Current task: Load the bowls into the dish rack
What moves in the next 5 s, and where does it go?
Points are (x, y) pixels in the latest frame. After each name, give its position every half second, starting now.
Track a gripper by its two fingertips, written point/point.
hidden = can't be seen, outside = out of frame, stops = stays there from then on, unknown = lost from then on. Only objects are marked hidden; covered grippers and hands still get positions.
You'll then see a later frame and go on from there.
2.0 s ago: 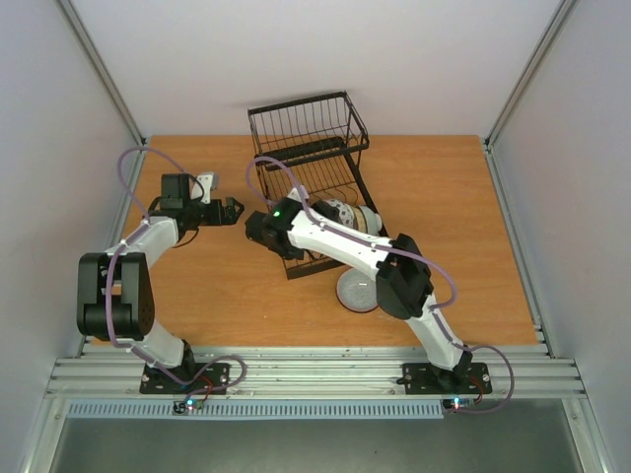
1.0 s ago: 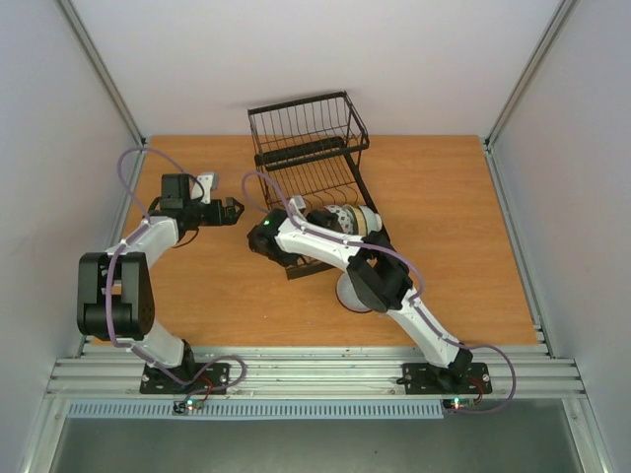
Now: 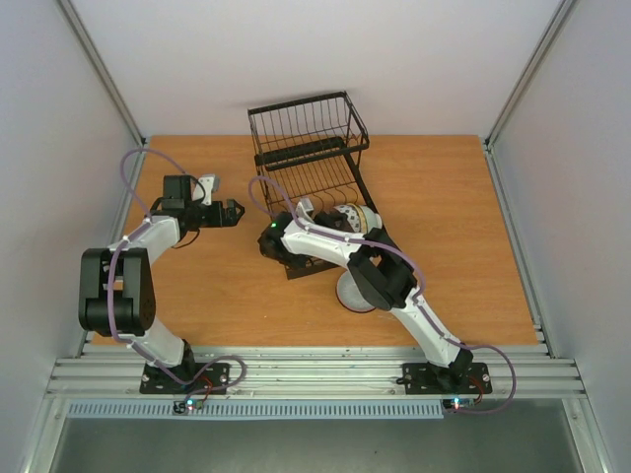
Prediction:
grey speckled bowl: (359, 291) (359, 291) (359, 291) (359, 291) (359, 291) (359, 291) (359, 291) (359, 291) (360, 290) (361, 289) (361, 271)
right gripper: (347, 218)/(341, 222) (346, 221)/(338, 226) (341, 226)/(332, 232) (343, 225)/(334, 232) (375, 267)/(362, 267) (382, 289)/(370, 289) (381, 289)/(369, 289) (382, 290)/(372, 290) (381, 289)/(375, 289) (381, 288)/(376, 288) (382, 273)/(377, 273)

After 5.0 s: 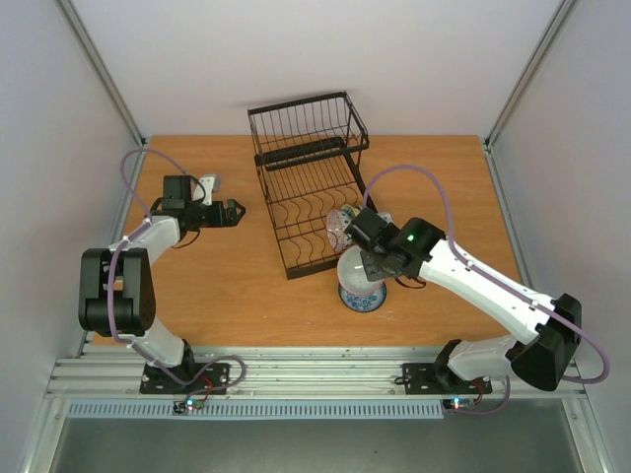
grey speckled bowl: (361, 271) (333, 238) (325, 218) (317, 224) (321, 228) (326, 229) (330, 229) (330, 230) (328, 233) (328, 233) hidden
right gripper: (382, 273)/(377, 273) (346, 237)/(341, 239) (330, 210)/(325, 215) (317, 216)/(311, 220) (322, 222)/(316, 225) (328, 221)/(322, 225) (333, 221)/(327, 225) (333, 223)/(327, 227) (332, 225)/(323, 231) (335, 226)/(324, 232) (358, 220)/(347, 228)

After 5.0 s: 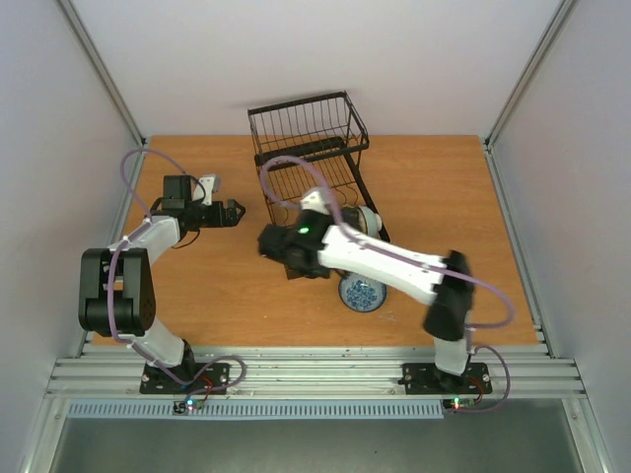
blue floral bowl: (362, 290) (362, 290) (362, 290) (358, 287) (342, 278) (329, 266) hidden hidden hidden (311, 234) (312, 234)
right gripper: (356, 216)/(345, 224) (393, 288)/(380, 288) (389, 294)/(378, 293) (380, 294)/(373, 293) (362, 284)/(357, 282) (345, 262)/(340, 261) (329, 225)/(324, 229) (319, 218)/(314, 223) (313, 221)/(307, 226) stops

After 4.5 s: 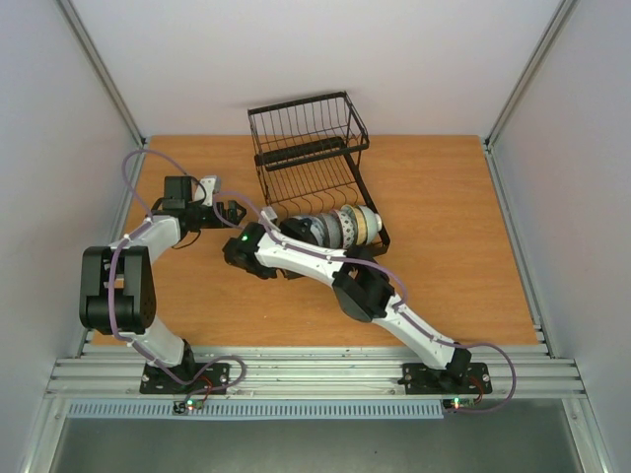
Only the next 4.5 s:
right gripper: (313, 224)/(307, 229) (315, 224)/(309, 229) (317, 224)/(311, 229) (318, 225)/(313, 230) (312, 231)/(303, 238) (310, 232)/(301, 238) (333, 211)/(323, 220) (371, 240)/(361, 243) (390, 256)/(379, 256) (388, 256)/(377, 256)

